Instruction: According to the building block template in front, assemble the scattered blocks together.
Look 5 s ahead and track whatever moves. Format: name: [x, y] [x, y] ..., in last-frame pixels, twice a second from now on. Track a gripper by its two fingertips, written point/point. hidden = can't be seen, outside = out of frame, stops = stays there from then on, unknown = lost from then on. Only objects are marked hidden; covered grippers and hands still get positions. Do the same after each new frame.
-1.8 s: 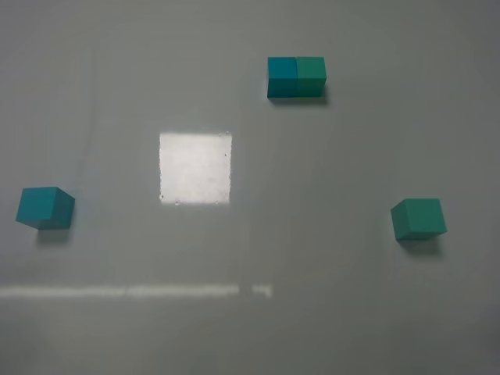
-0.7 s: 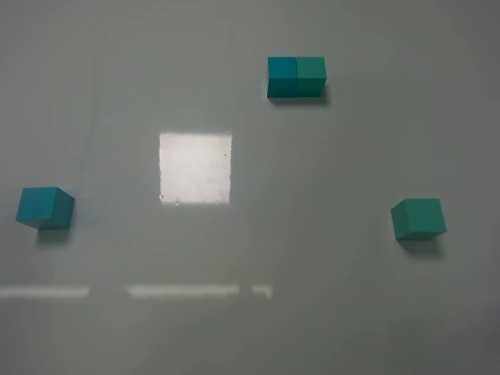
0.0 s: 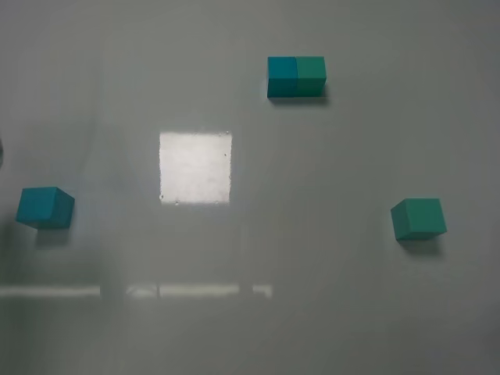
blue cube: [45, 208] [45, 208] [45, 208] [45, 208] [45, 208] [45, 208] [78, 189] [165, 159] [228, 160] hidden hidden
left gripper: outside [34, 162]/[31, 231] [44, 173]/[38, 235] [55, 181]/[47, 235] [60, 185]/[52, 230] [61, 187]/[53, 227] [92, 167]/[84, 208] [174, 139]/[166, 178] [243, 151]/[238, 185] [264, 167]/[263, 200] [267, 167]/[266, 201]

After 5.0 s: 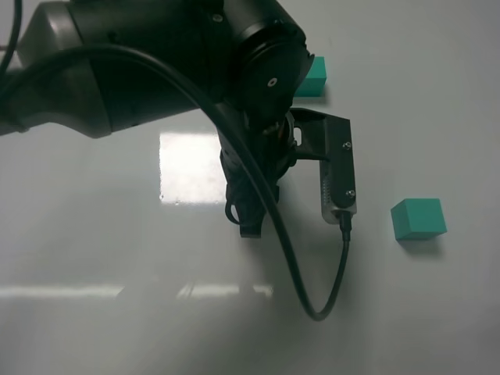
left gripper: [267, 167]/[266, 201] [275, 153]/[278, 223] [314, 111]/[320, 184] outside outside outside outside outside outside outside outside

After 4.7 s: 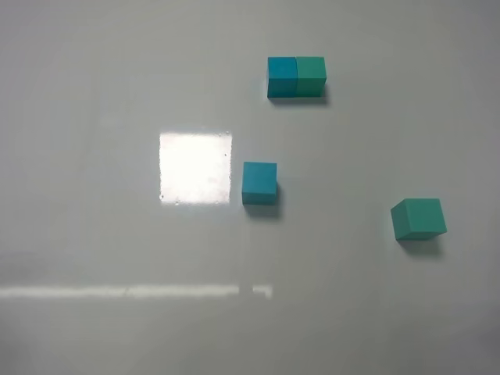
green cube: [419, 219] [419, 219] [419, 219] [419, 219] [419, 219] [419, 219] [407, 205] [392, 188] [377, 171] [342, 178] [308, 185]
right gripper: outside outside outside outside [416, 187]/[418, 262] [413, 188]/[414, 259] [403, 178]/[401, 240] [391, 166]/[385, 217] [380, 153]/[369, 195] [345, 161]/[336, 200] [310, 170]/[304, 206]

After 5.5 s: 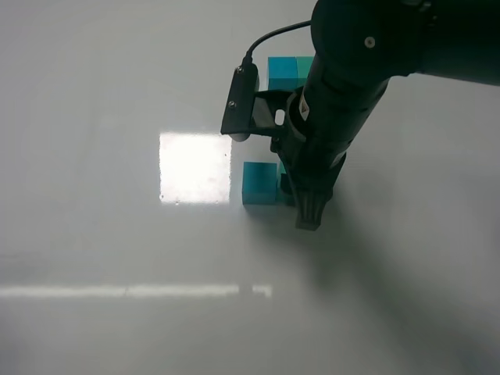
blue cube: [259, 183] [255, 186] [253, 187] [252, 187] [252, 187] [252, 187] [252, 187] [261, 183] [276, 175] [292, 167] [293, 166]
green cube: [295, 184] [289, 189] [287, 192] [286, 193] [286, 193] [286, 193] [286, 193] hidden hidden hidden hidden
right gripper: [296, 168]/[291, 203] [291, 174]/[285, 210] [280, 167]/[268, 216] [269, 159]/[253, 221] [267, 157]/[250, 218] [265, 160]/[250, 216] [263, 168]/[251, 213] [273, 168]/[264, 206] [290, 160]/[285, 197] [307, 153]/[306, 188] [307, 153]/[305, 188]

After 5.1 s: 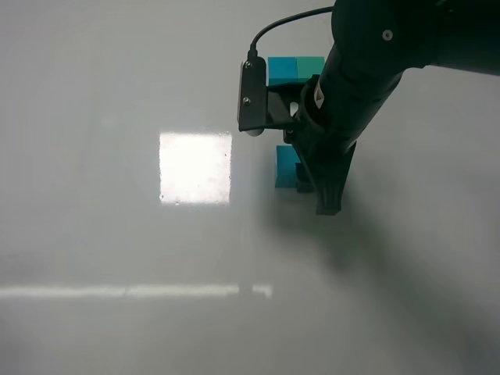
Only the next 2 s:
right gripper: [306, 154]/[303, 189] [306, 138]/[299, 197] [346, 75]/[321, 141] outside outside

